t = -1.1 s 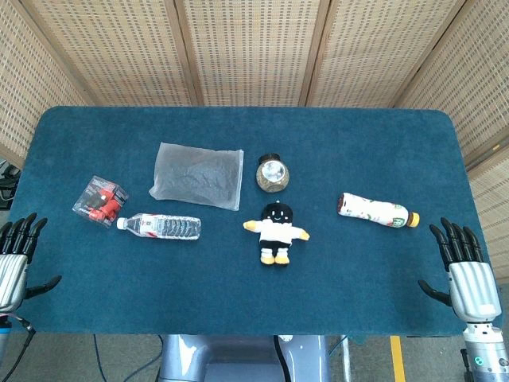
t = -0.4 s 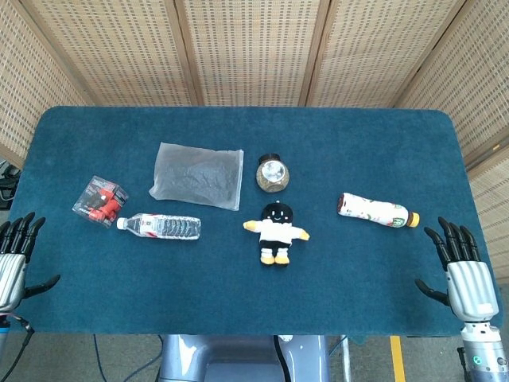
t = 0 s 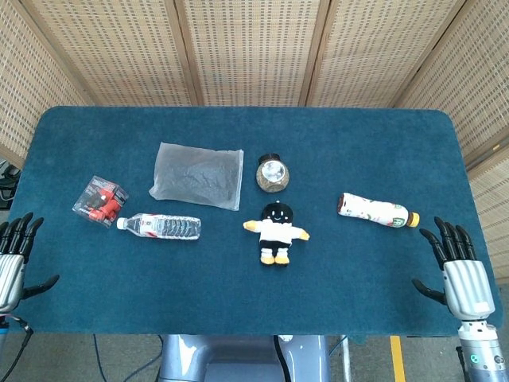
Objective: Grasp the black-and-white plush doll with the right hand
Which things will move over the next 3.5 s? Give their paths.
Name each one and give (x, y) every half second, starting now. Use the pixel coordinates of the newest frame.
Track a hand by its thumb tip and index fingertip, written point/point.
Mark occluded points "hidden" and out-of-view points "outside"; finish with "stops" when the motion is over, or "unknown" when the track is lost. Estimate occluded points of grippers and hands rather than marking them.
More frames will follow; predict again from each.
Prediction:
right robot hand: (412, 279)/(420, 229) (392, 265)/(394, 222) (346, 247)/(345, 215) (318, 247)/(316, 218) (304, 242)/(304, 217) (300, 237)/(299, 218) (300, 230)/(298, 219) (301, 228)/(298, 217)

